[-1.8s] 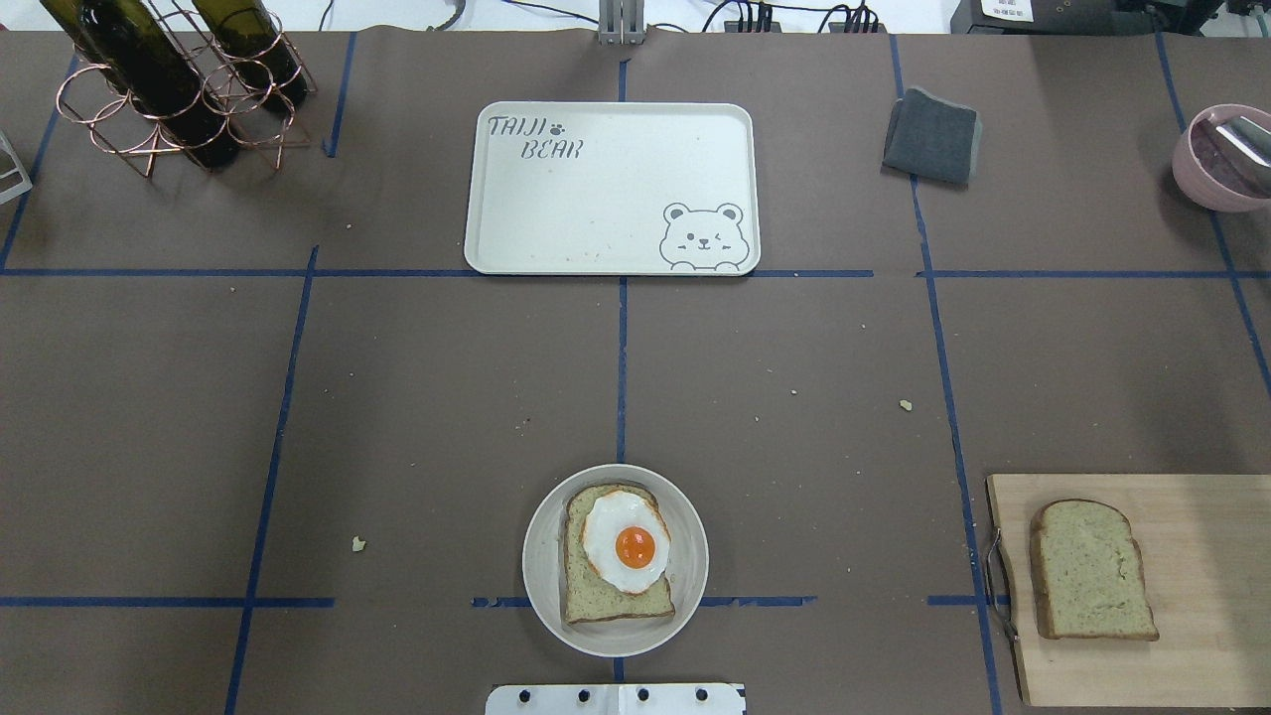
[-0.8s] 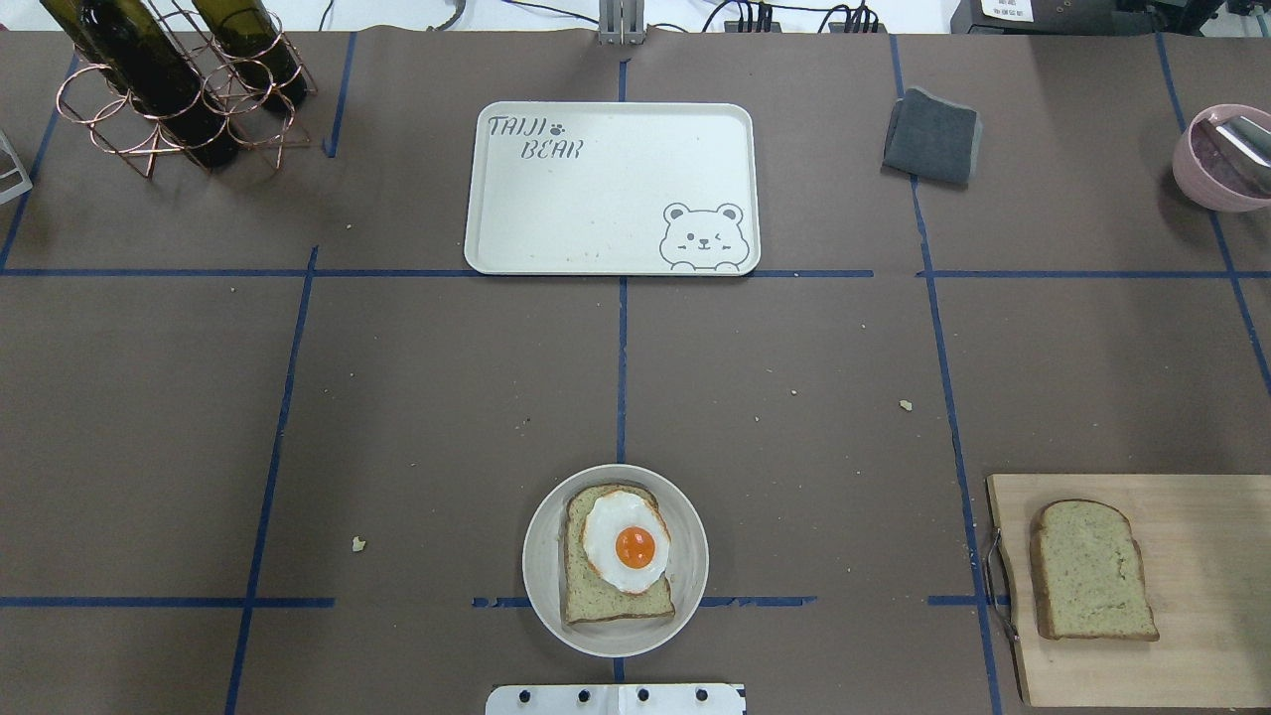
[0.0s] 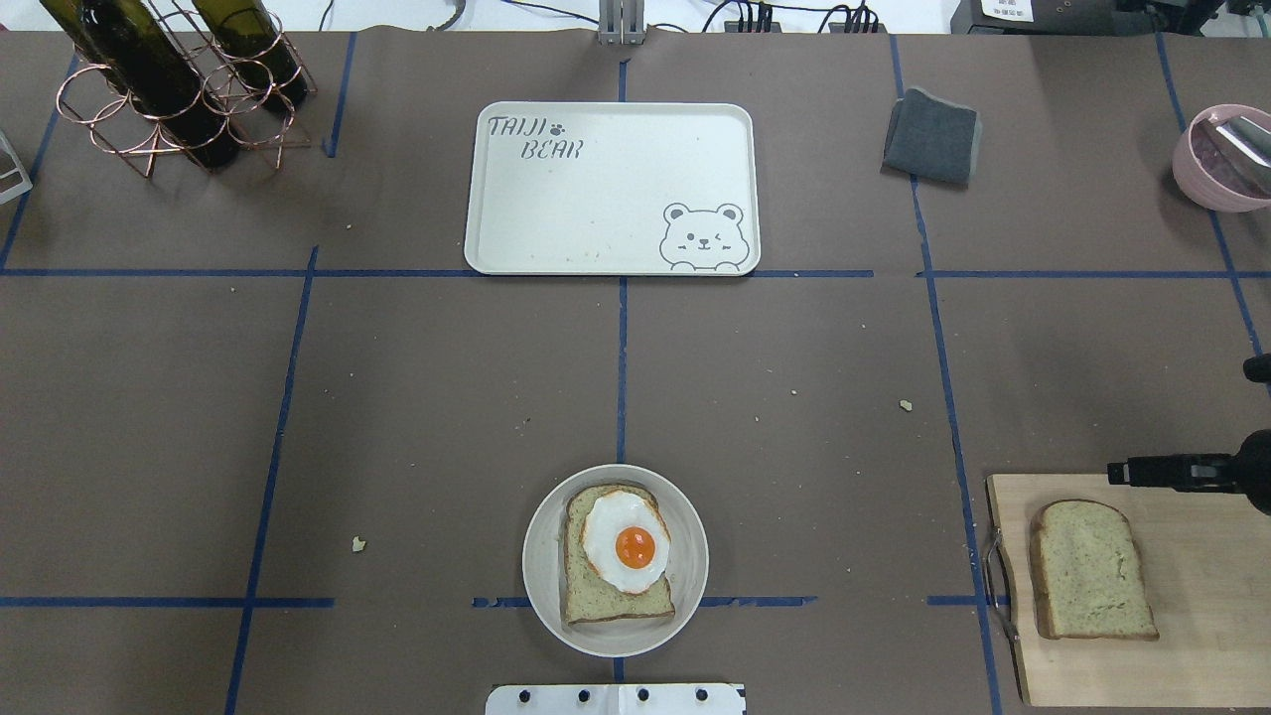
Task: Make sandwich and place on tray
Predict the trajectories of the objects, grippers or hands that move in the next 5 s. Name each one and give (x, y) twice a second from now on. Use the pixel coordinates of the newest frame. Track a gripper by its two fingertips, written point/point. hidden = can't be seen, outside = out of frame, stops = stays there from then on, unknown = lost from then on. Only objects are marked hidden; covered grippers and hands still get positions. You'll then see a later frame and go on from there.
plain bread slice: (1092, 570) (1092, 570) (1092, 570) (1091, 570) (1076, 573) (1024, 578) (865, 572) (705, 570) (614, 576) stops
robot's right gripper: (1111, 473)/(1173, 476) (1092, 519)/(1141, 520) (1099, 541)/(1140, 540) (1106, 548)/(1131, 547) (1111, 548)/(1116, 547) (1070, 553)/(1073, 552) (922, 539)/(924, 538) (740, 546)/(743, 546) (652, 554)/(656, 553) (644, 550)/(665, 546) (656, 495)/(723, 493)

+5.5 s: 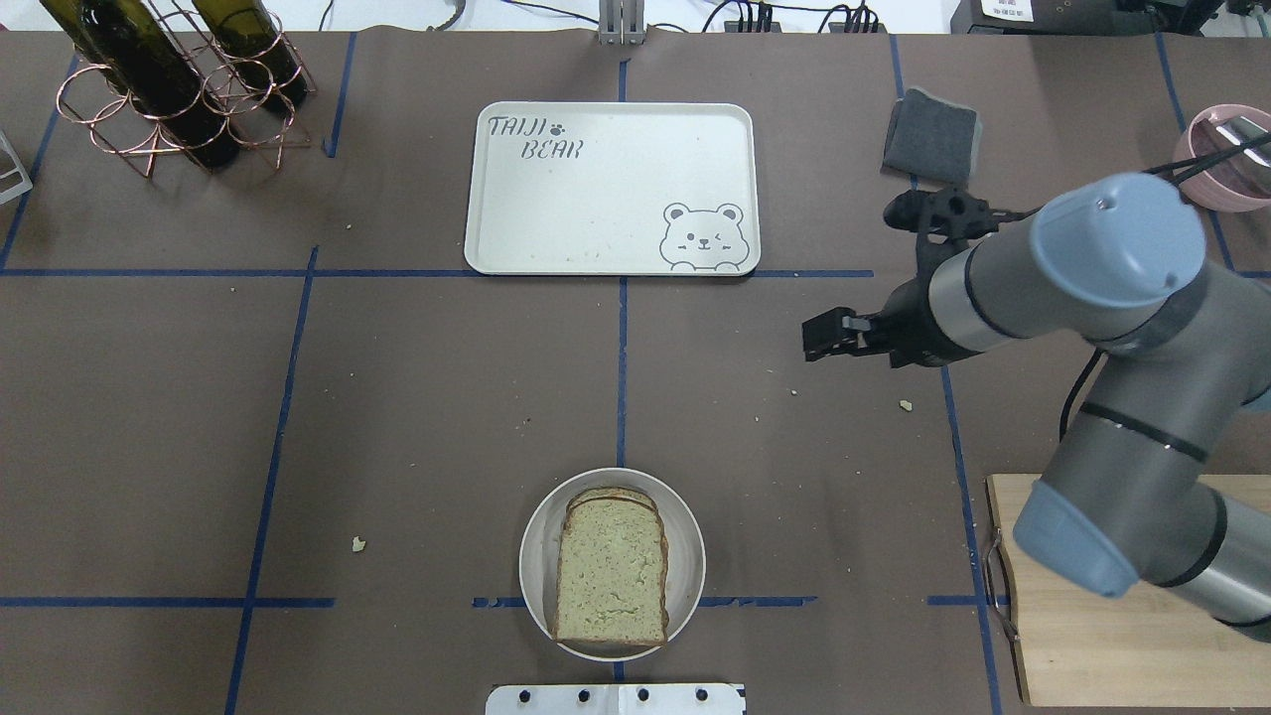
plain bread slice: (610, 572) (610, 572) (610, 572) (610, 572) (610, 572) (610, 572) (610, 572) (625, 566) (640, 509) (656, 346) (652, 221)
round white plate: (612, 564) (612, 564) (612, 564) (612, 564) (612, 564) (612, 564) (612, 564) (625, 559) (637, 504) (650, 344) (644, 220)
bread slice with fried egg: (612, 558) (612, 558) (612, 558) (612, 558) (612, 558) (612, 558) (612, 558) (623, 553) (636, 499) (649, 340) (644, 217)
robot's left gripper: outside outside outside/(22, 249) (248, 367)/(305, 392) (424, 512)/(494, 519) (501, 553)/(553, 552) (513, 554)/(546, 554) (531, 555)/(534, 555) (551, 518)/(555, 517) (568, 346)/(571, 346) (575, 201)/(578, 200)
robot's right gripper: (807, 356)/(884, 362) (1074, 319)/(1149, 302) outside outside outside outside outside outside outside outside outside

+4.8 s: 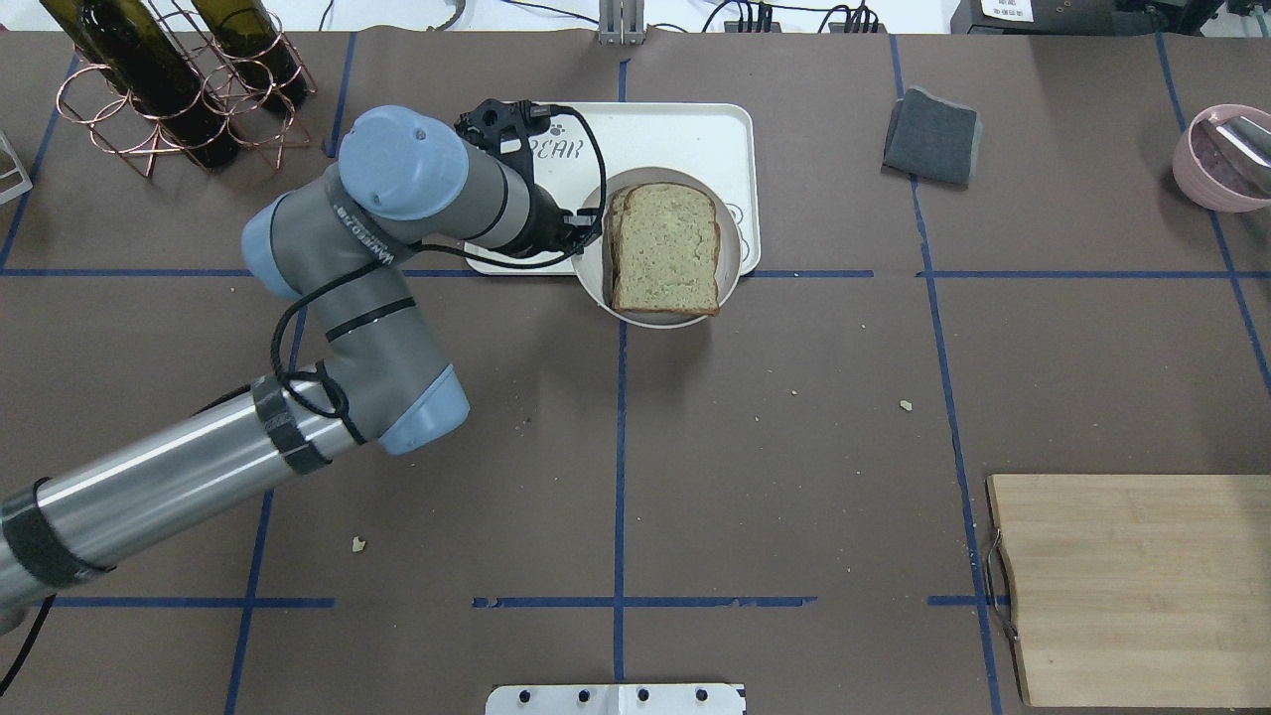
plain bread slice: (665, 248) (633, 181) (620, 178) stops
round white plate: (657, 248) (623, 178) stops
bread slice with fried egg: (657, 244) (625, 177) stops
robot's left gripper: (578, 245)/(581, 245) (552, 170)/(555, 170) (537, 168)/(552, 167) (427, 164)/(492, 173) (208, 191)/(274, 224) outside outside outside outside stops

